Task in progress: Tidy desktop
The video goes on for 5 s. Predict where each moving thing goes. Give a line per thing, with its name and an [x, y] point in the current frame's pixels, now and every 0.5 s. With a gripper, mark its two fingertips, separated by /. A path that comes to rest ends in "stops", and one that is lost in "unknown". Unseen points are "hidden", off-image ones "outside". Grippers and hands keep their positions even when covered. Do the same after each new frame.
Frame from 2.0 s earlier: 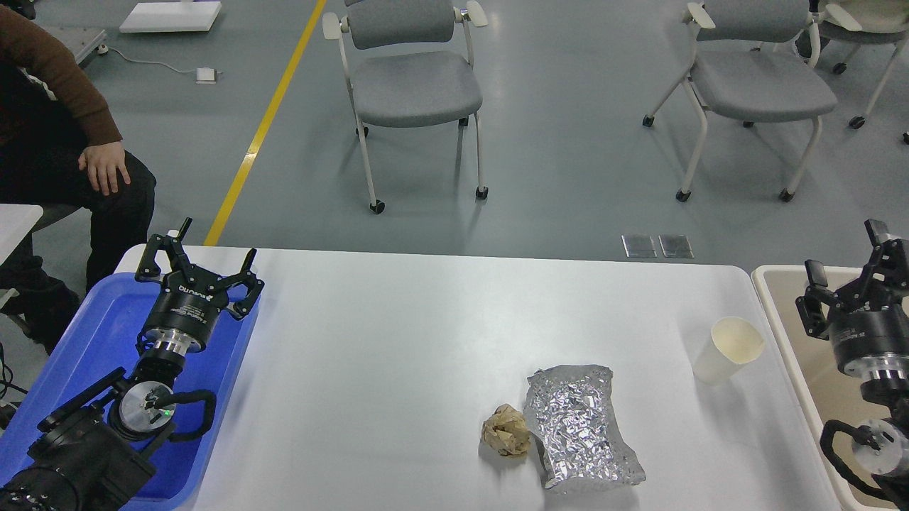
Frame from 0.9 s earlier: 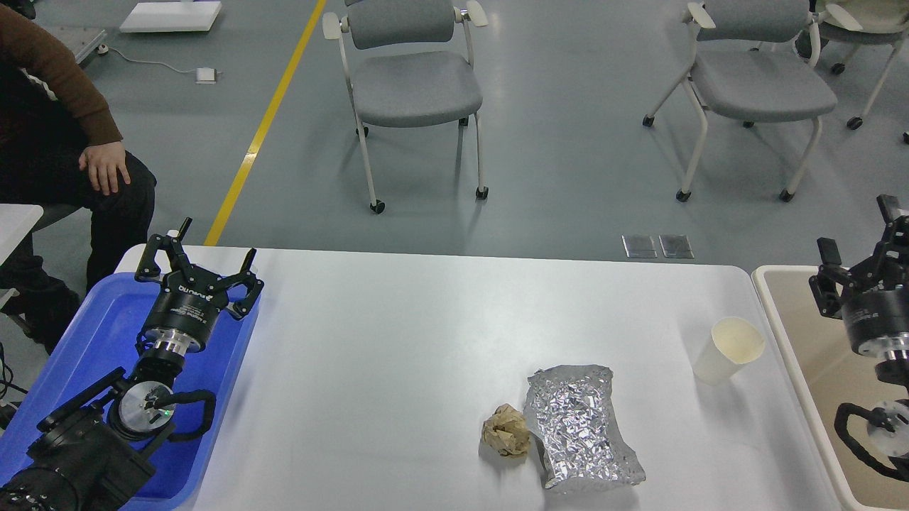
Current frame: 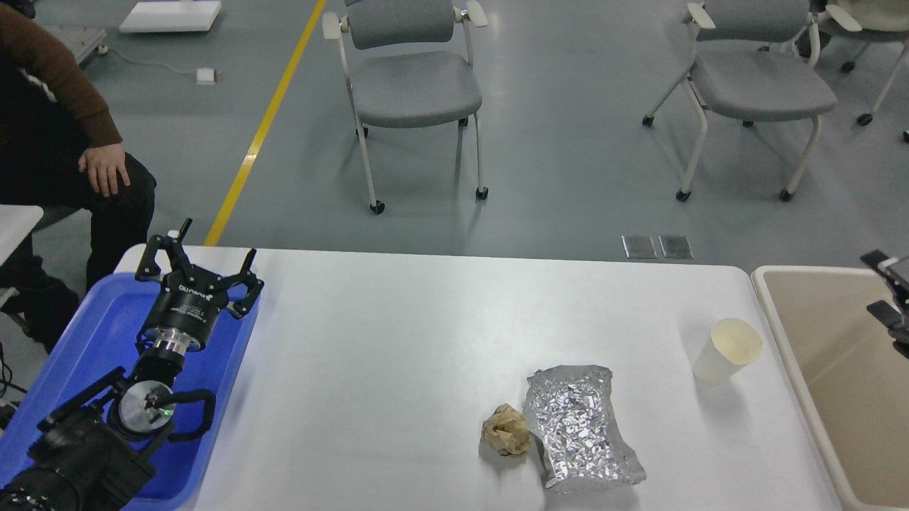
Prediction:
white paper cup: [727, 351] [727, 351] [727, 351] [727, 351] [727, 351] [728, 351] [729, 351] [728, 350] [724, 346] [725, 302] [748, 222]
robot's right gripper: [882, 240]/[882, 285] [841, 280]/[880, 312] [752, 282]/[797, 292] [729, 300]/[775, 299] [736, 319]/[780, 319] [737, 328]/[776, 327] [744, 330]/[774, 330] [740, 332]/[745, 331] [733, 332]/[733, 332] [732, 301]/[732, 301] [767, 197]/[767, 197]

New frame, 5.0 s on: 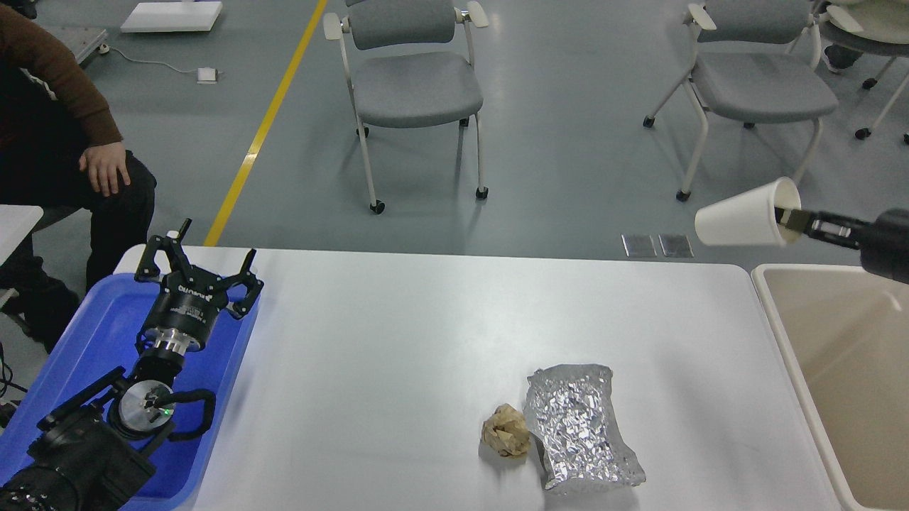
white paper cup: [750, 216] [860, 148] hidden hidden [900, 380] [889, 386] hidden hidden hidden hidden hidden
robot's right gripper: [772, 189]/[772, 189] [892, 134]/[892, 134] outside outside outside outside [889, 348]/outside [893, 283]/[894, 336] [904, 149]/[872, 204] [901, 53]/[844, 111] [869, 167]/[809, 208]

